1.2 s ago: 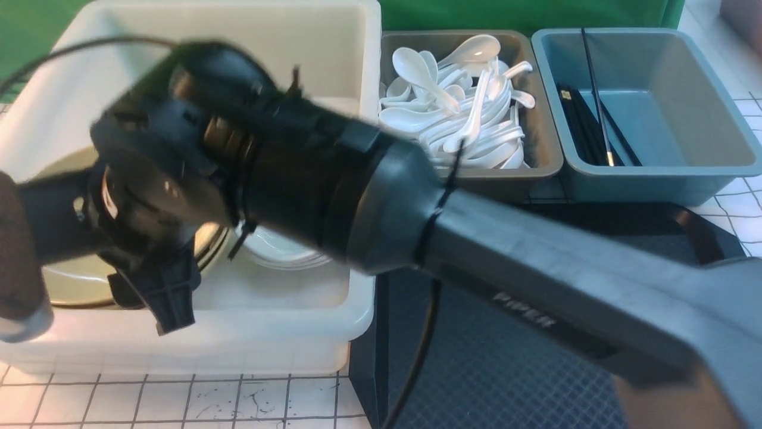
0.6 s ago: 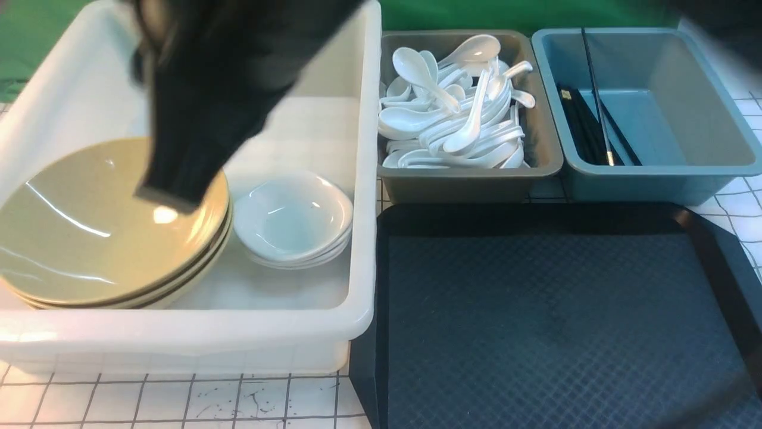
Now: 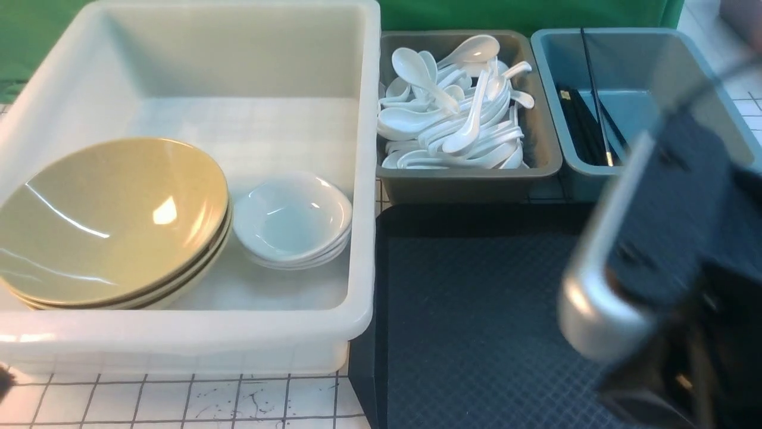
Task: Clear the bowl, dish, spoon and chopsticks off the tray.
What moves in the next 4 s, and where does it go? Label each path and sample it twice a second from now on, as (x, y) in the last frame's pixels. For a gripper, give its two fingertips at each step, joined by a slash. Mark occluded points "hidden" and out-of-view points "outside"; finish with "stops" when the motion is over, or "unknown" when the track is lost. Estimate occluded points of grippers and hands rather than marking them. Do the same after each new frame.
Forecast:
robot's left gripper: outside (145, 414)/(145, 414) outside outside outside outside outside (93, 388)/(93, 388) (95, 389)/(95, 389)
robot's right gripper: (608, 403)/(610, 399) outside/(649, 427) (660, 340)/(663, 334) outside outside stops

